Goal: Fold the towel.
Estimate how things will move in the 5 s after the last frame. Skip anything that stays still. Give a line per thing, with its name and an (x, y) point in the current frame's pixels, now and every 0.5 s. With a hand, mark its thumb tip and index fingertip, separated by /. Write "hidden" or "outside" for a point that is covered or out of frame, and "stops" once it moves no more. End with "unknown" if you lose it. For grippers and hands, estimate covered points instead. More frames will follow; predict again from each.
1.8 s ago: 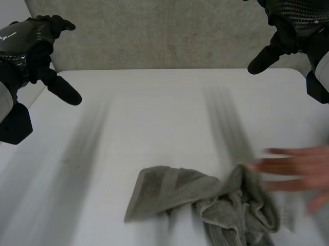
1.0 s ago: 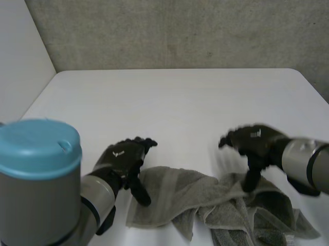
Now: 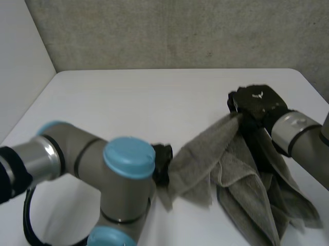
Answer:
gray towel: (242, 178) (182, 87) (172, 134) (161, 146) (155, 143) (154, 140) (156, 138) (161, 136) (169, 104) (177, 50) (182, 44)
left robot hand: (166, 183)/(171, 164) (117, 69)/(121, 59) (86, 129)/(87, 117) (83, 155)/(87, 120) (86, 180)/(93, 139) (84, 183)/(91, 147) (81, 171)/(87, 146) (75, 152)/(81, 138) outside outside outside
right robot hand: (242, 120)/(232, 112) (229, 69)/(220, 55) (225, 138)/(211, 107) (243, 159)/(227, 137) (248, 152)/(235, 139) (257, 129)/(249, 120) (259, 123)/(254, 115) (258, 124)/(254, 117) outside outside outside

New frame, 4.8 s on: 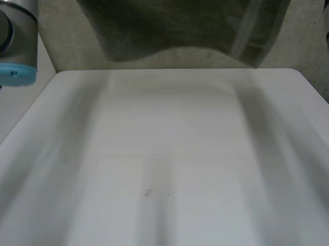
gray towel: (182, 18) (180, 82) (178, 146) (176, 155) (175, 150) (175, 148) (175, 148) (175, 146) stops
left robot hand: outside outside (62, 186)/(72, 172) (69, 163)/(80, 142) (79, 135)/(88, 104) (82, 133)/(90, 102) (80, 148)/(88, 123) (81, 148)/(90, 120) (95, 150)/(104, 131) (103, 151)/(113, 128) (96, 153)/(107, 117)
right robot hand: outside outside (292, 179)/(274, 165) (280, 150)/(265, 134) (265, 113)/(253, 94) (256, 113)/(246, 94) (251, 137)/(241, 121) (254, 139)/(240, 108) (252, 147)/(236, 114) (249, 154)/(232, 120) (254, 157)/(237, 124)

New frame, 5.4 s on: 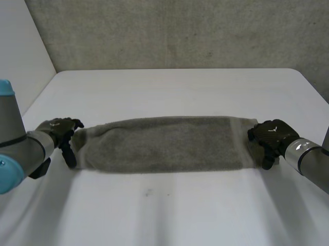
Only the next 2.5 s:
gray towel: (175, 144) (176, 145) (177, 146) (181, 149) stops
left robot hand: (72, 166)/(82, 127) (76, 167)/(84, 128) (79, 163)/(84, 147) (78, 163)/(86, 138) (84, 166)/(94, 140) (76, 159)/(85, 132)
right robot hand: (266, 167)/(250, 138) (275, 157)/(265, 142) (278, 155)/(269, 139) (288, 154)/(279, 139) (289, 155)/(279, 139) (291, 154)/(281, 139)

